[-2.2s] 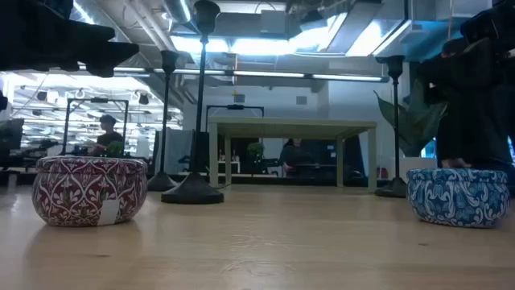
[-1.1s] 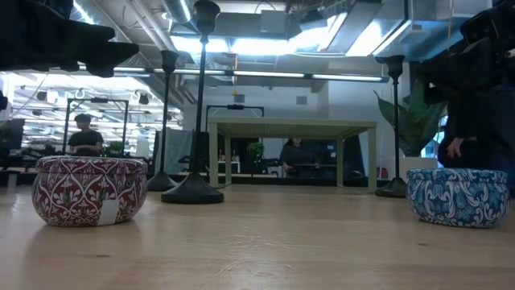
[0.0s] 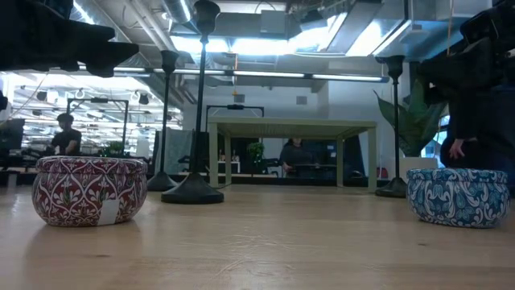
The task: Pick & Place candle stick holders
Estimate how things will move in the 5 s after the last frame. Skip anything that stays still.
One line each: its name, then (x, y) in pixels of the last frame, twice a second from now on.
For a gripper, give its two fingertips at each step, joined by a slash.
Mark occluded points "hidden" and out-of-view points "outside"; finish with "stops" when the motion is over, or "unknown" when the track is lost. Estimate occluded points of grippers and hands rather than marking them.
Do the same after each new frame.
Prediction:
robot's left gripper: (138, 49)/(115, 35) (138, 49)/(115, 35) (138, 49)/(115, 35) (138, 51)/(114, 33) (138, 52)/(114, 30) (139, 54)/(116, 29) (134, 11)/outside (140, 30)/(123, 9) (141, 20)/(125, 1) stops
robot's right gripper: (418, 68)/(415, 70) (418, 68)/(415, 70) (418, 68)/(415, 70) (418, 25)/(416, 27) (418, 13)/(414, 17) (419, 11)/(411, 19) (415, 1)/(406, 11) (406, 31)/(399, 39) (394, 32)/(390, 38) (393, 46)/(390, 57) (396, 79)/(394, 91)

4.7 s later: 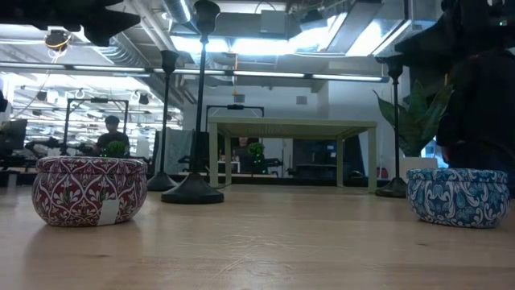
black candlestick holder: (396, 126) (396, 126) (396, 126) (396, 126) (396, 126) (396, 126) (392, 111) (374, 47) (347, 36) (334, 62) (324, 83)
robot's left gripper: (141, 20)/(125, 1) (141, 21)/(125, 0) (141, 21)/(125, 0) (141, 20)/(125, 1) (141, 17)/outside (141, 11)/outside (141, 11)/outside (141, 12)/outside (140, 3)/outside stops
robot's right gripper: (394, 51)/(391, 63) (394, 87)/(392, 97) (394, 91)/(392, 97) (393, 90)/(392, 95) (392, 86)/(391, 92) (389, 94)/(388, 97) (384, 86)/(384, 87) outside outside (328, 43)/(329, 44) (322, 65)/(322, 65)

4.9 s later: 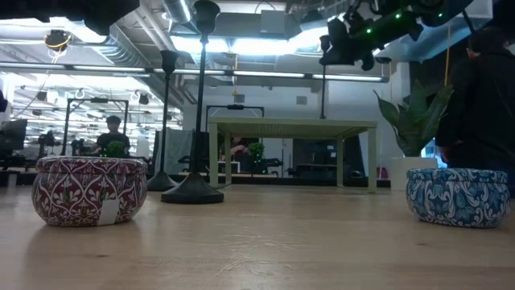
robot's right gripper: (320, 64)/(321, 64) (326, 69)/(327, 70) (326, 70)/(329, 72) (323, 68)/(330, 72) (331, 46)/(339, 52) (355, 10)/(350, 25) outside/(457, 18) outside outside outside outside

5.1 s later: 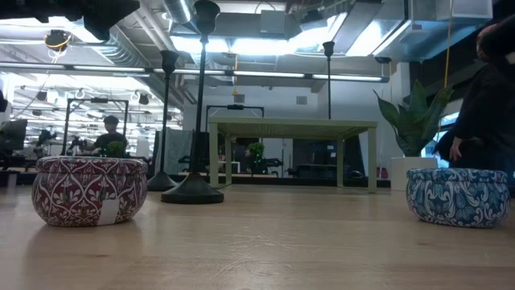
black candlestick holder: hidden hidden (398, 13) (385, 17) (369, 32) (345, 62) (341, 68) stops
robot's left gripper: (140, 5)/outside (140, 5)/outside (140, 5)/outside (140, 5)/outside outside (149, 11)/outside stops
robot's right gripper: outside outside outside outside (350, 17)/(350, 17) (326, 66)/(326, 67) (327, 68)/(327, 69) (326, 68)/(329, 72) (328, 64)/(332, 70) (336, 41)/(340, 52) (358, 37)/(360, 50)

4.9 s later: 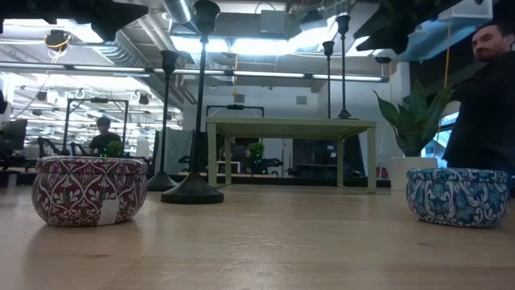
black candlestick holder: (199, 103) (199, 103) (199, 103) (199, 103) (199, 103) (199, 103) (217, 76) (235, 49) (257, 26) (267, 16) (267, 16)
robot's left gripper: (149, 11)/outside (150, 15)/outside (155, 21)/outside (155, 20)/outside (155, 20)/outside (155, 18)/outside (155, 18)/outside outside outside outside (275, 3)/outside
robot's right gripper: (353, 39)/(356, 50) (385, 27)/(381, 50) outside/(371, 32) (292, 41)/(287, 61) (221, 55)/(228, 72) (196, 64)/(207, 77) (201, 74)/(203, 75) (219, 34)/(220, 35) outside outside outside

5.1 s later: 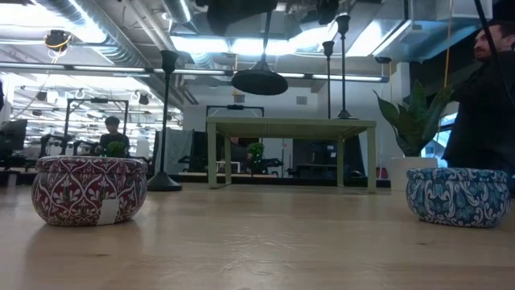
black candlestick holder: (267, 16) (266, 15) (267, 15) (268, 13) (269, 2) (276, 12) (283, 28) (287, 56) (291, 83) stops
robot's left gripper: (277, 5)/outside outside outside outside outside outside (290, 32)/(290, 31) (295, 70)/(296, 70) (295, 81)/(296, 81) stops
robot's right gripper: outside outside outside outside outside outside outside outside/(341, 19) (379, 23)/(373, 42) (377, 16)/(372, 36) (377, 17)/(372, 36)

